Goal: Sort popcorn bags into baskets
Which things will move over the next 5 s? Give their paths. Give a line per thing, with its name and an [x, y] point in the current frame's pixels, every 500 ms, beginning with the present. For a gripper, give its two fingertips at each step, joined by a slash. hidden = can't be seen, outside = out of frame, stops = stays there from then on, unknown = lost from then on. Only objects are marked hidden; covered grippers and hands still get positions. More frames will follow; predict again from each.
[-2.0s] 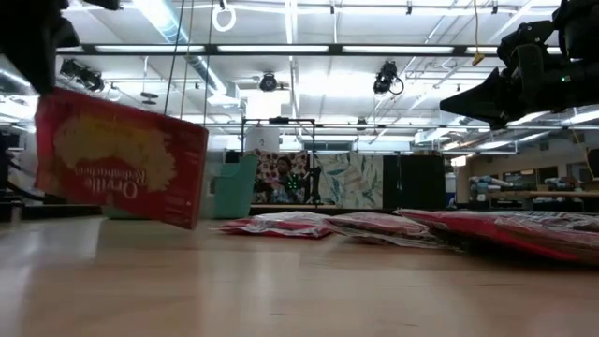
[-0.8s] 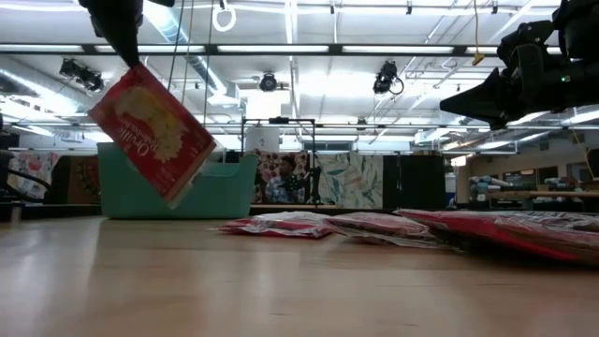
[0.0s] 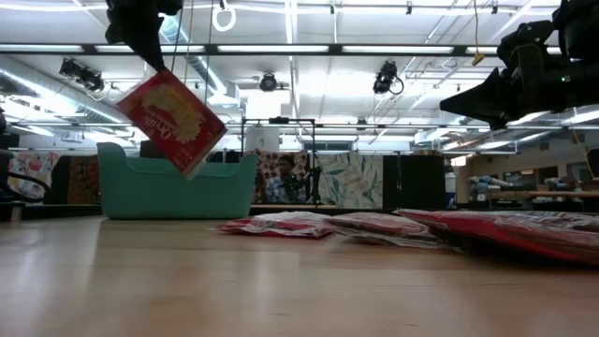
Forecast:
red popcorn bag: [172, 122] [188, 126] [194, 161] [183, 178] hidden hidden hidden hidden hidden hidden hidden
robot's left gripper: [161, 72]/[161, 72] [179, 83]/[179, 83] [178, 128]/[178, 128] [144, 153]/[147, 153] [188, 137]/[189, 135] [216, 154]/[216, 151] [232, 189]/[221, 193] [254, 200]/[234, 214] [251, 217]/[225, 242] [236, 231]/[219, 246] [222, 232]/[222, 232]

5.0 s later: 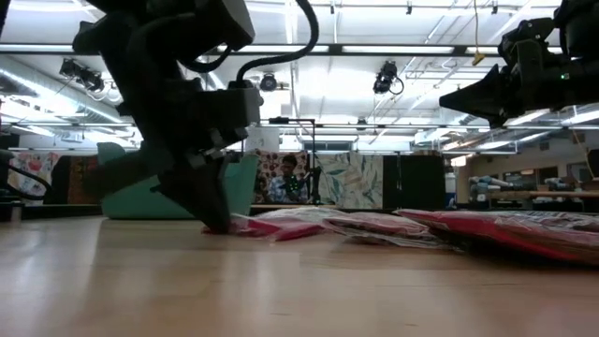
red popcorn bag: [279, 224] [259, 174] [244, 128] [225, 114] [177, 117] [157, 117] [149, 118] [136, 123] [136, 126] [144, 128] [159, 137]
robot's left gripper: [222, 232]/[222, 232] [233, 136]/[233, 136] [236, 74]/[236, 74] [213, 57]/[213, 57] [168, 67]/[168, 67] [155, 70]/[155, 70] [134, 72]/[134, 72] [130, 77]/[130, 77] [132, 80]/[132, 80] [147, 87]/[147, 87] [168, 99]/[168, 99]

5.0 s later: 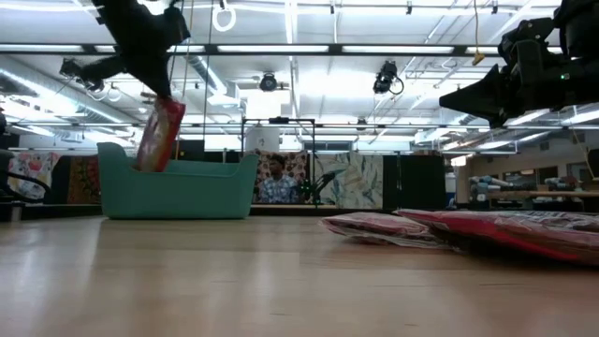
red popcorn bag: [159, 137] [168, 151] [175, 163] hidden hidden hidden hidden hidden hidden hidden hidden
robot's left gripper: [168, 99]/[168, 99] [184, 120]/[184, 120] [194, 120]/[192, 122] [213, 116]/[207, 119] [218, 123]/[215, 122] [183, 158]/[178, 158] [203, 97]/[197, 97] [180, 71]/[174, 69] [171, 69]/[166, 70] [171, 54]/[167, 56] [171, 61]/[167, 61]
robot's right gripper: [439, 100]/[439, 102] [439, 101]/[439, 102] [439, 101]/[439, 102] [439, 100]/[439, 102] [439, 100]/[439, 101] [439, 100]/[439, 101] [439, 99]/[438, 100] [439, 98]/[438, 99] [442, 52]/[442, 54] [415, 58]/[415, 60] [370, 107]/[371, 108]

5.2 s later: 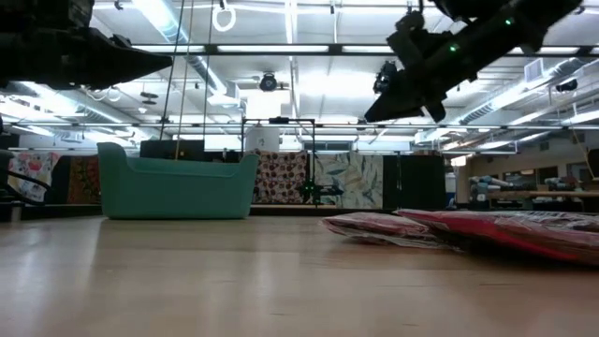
red popcorn bag: hidden hidden hidden hidden hidden [484, 217] [423, 191] [342, 150] [291, 109] [215, 91] [192, 121]
robot's left gripper: [171, 61]/[167, 62] [171, 63]/[167, 64] [171, 64]/[167, 65] [171, 65]/[167, 66] [171, 65]/[167, 66] [171, 65]/[167, 66] [173, 66]/[169, 67] [172, 68]/[168, 68] [158, 52]/[150, 51] [112, 18]/[92, 13] [114, 6]/outside
robot's right gripper: [365, 118]/[366, 119] [410, 150]/[418, 153] [501, 195]/[500, 190] [550, 216]/[537, 204] [541, 235]/[530, 222] [508, 229]/[508, 228] [433, 179]/[433, 179] [356, 131]/[356, 131] [310, 93]/[310, 93] [235, 62]/[235, 62] [216, 96]/[216, 96]

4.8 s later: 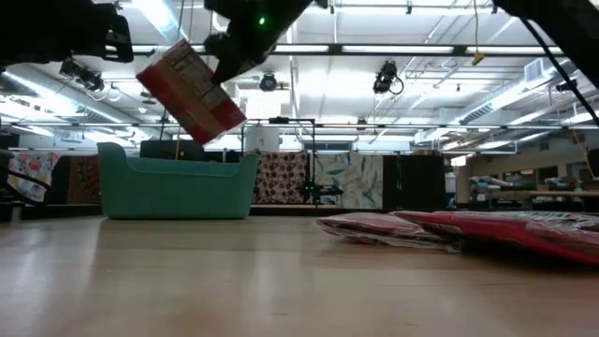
red popcorn bag: [191, 93] [194, 164] hidden hidden hidden hidden hidden hidden hidden hidden hidden
robot's left gripper: [113, 11]/[93, 5] [114, 10]/[93, 2] [123, 18]/[104, 11] [125, 22]/[107, 16] [125, 24]/[108, 20] [133, 27]/[119, 28] [150, 30]/[140, 33] [154, 33]/[145, 37] stops
robot's right gripper: [215, 80]/[215, 80] [212, 128]/[215, 126] [223, 104]/[231, 101] [299, 114]/[305, 112] [388, 140]/[388, 135] [455, 159]/[452, 152] [484, 165]/[487, 162] [551, 183]/[547, 180] [561, 182]/[555, 180] stops

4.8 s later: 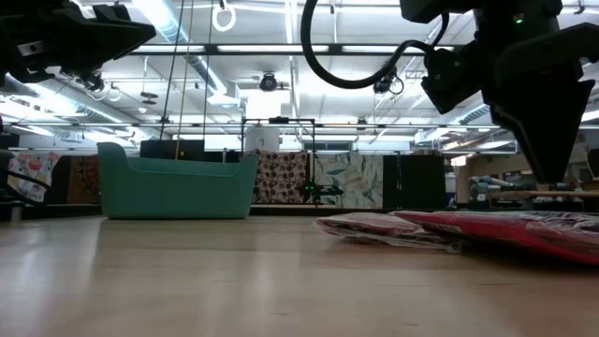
robot's right gripper: [556, 183]/[549, 183] [556, 182]/[550, 183] [550, 183]/[545, 183] [548, 183]/[543, 184] [548, 184]/[543, 184] [548, 184]/[543, 184] [536, 184]/[532, 185] [537, 184]/[533, 185] [536, 184]/[533, 185] [536, 184]/[532, 185] [527, 181]/[527, 186]

